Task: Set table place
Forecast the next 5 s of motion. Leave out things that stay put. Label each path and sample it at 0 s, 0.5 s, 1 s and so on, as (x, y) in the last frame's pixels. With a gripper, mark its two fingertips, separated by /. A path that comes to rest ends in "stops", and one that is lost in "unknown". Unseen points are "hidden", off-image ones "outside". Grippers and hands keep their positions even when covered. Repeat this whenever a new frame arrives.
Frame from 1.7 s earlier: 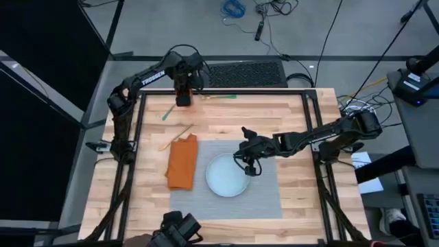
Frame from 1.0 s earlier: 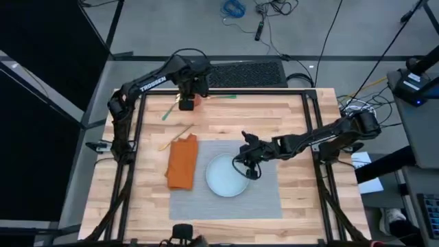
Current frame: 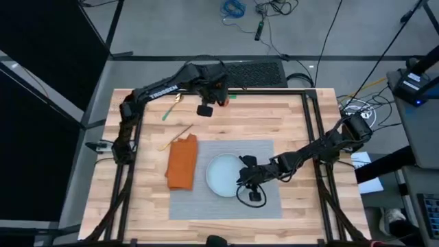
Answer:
orange translucent cup: (222, 95) (223, 103) (224, 111) (225, 115) stops
left gripper: (220, 96)/(223, 89) (222, 104)/(224, 96) (223, 111)/(226, 104) (224, 116)/(226, 108) (224, 117)/(228, 108) (225, 118)/(230, 105) (218, 116)/(222, 102) (203, 124)/(204, 110) (189, 144)/(187, 130) (179, 155)/(176, 141) (178, 155)/(176, 141)
right gripper: (239, 184)/(238, 179) (237, 185)/(236, 181) (235, 187)/(234, 183) (234, 187)/(233, 184) (233, 188)/(232, 184) (233, 188)/(232, 185) (235, 180)/(235, 176) (240, 160)/(239, 155) (240, 141)/(239, 133) (237, 124)/(236, 114) (231, 116)/(230, 104)

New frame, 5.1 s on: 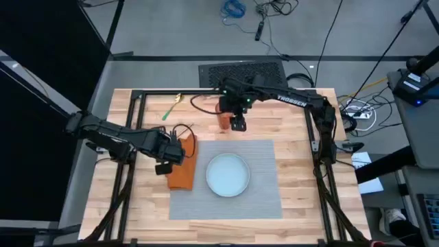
orange translucent cup: (225, 116) (225, 116) (225, 116) (225, 116) (231, 114) (239, 110) (249, 108) (265, 112) (280, 116) (293, 119) (293, 120)
right gripper: (230, 114)/(229, 102) (226, 113)/(226, 101) (224, 115)/(224, 104) (224, 115)/(223, 108) (230, 113)/(229, 106) (238, 109)/(239, 103) (248, 107)/(250, 101) (263, 110)/(265, 105) (277, 114)/(280, 109) (289, 117)/(293, 112) (290, 118)/(295, 110)

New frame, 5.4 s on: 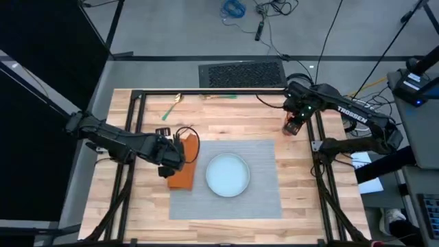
left gripper: (179, 155)/(177, 139) (180, 155)/(178, 139) (180, 154)/(178, 139) (181, 154)/(179, 139) (182, 154)/(179, 139) (183, 153)/(181, 138) (186, 150)/(182, 135) stops
right gripper: (290, 119)/(297, 109) (292, 109)/(300, 97) (263, 109)/(268, 97) (243, 101)/(247, 89) (226, 94)/(229, 82) (221, 95)/(225, 84) (219, 97)/(224, 86) (217, 96)/(221, 86) (218, 98)/(222, 89) (219, 99)/(222, 93) (220, 99)/(221, 96)

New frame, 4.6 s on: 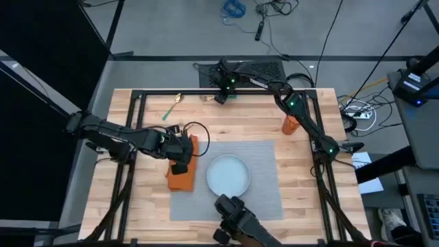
gold fork with green handle: (219, 97) (221, 98) (219, 105) (218, 114) (211, 125) (203, 140) (195, 141) (189, 145) (182, 150) (176, 157) (180, 164)
left gripper: (188, 150)/(185, 136) (188, 150)/(185, 136) (187, 148)/(184, 134) (187, 146)/(182, 131) (183, 136)/(175, 121) (176, 123)/(165, 108) (172, 121)/(164, 107) (169, 108)/(164, 96) (166, 95)/(163, 85) (171, 101)/(168, 93) (172, 109)/(170, 100)
right gripper: (219, 99)/(222, 94) (220, 99)/(221, 96) (219, 106)/(219, 104) (217, 115)/(218, 112) (211, 126)/(211, 123) (203, 141)/(204, 139) (195, 142)/(196, 139) (188, 147)/(190, 145) (182, 152)/(185, 150) (175, 160)/(178, 159) (178, 167)/(181, 167)

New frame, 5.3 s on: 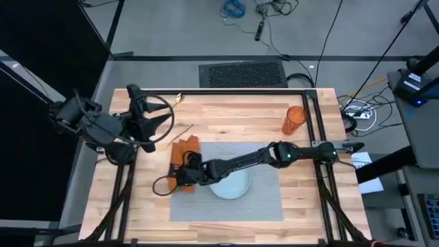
left gripper: (172, 114)/(169, 105) (170, 119)/(168, 110) (170, 121)/(168, 111) (169, 122)/(169, 112) (169, 122)/(169, 113) (168, 122)/(168, 113) (167, 123)/(167, 114) (182, 129)/(180, 118) (183, 122)/(175, 115) (185, 125)/(176, 118) (186, 128)/(177, 121)
right gripper: (179, 172)/(182, 172) (178, 170)/(181, 170) (178, 171)/(182, 171) (177, 171)/(183, 172) (176, 171)/(187, 172) (182, 169)/(194, 171) (203, 165)/(215, 167) (227, 163)/(239, 166) (241, 163)/(253, 167) (243, 168)/(254, 172) (244, 173)/(255, 176)

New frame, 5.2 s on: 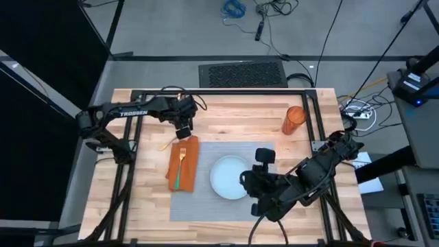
left gripper: (187, 129)/(178, 123) (186, 134)/(177, 127) (186, 136)/(178, 129) (185, 138)/(178, 131) (183, 137)/(179, 132) (182, 135)/(180, 133) stops
right gripper: (245, 175)/(256, 178) (246, 175)/(257, 178) (246, 176)/(257, 179) (249, 181)/(260, 183) (251, 184)/(262, 186) stops

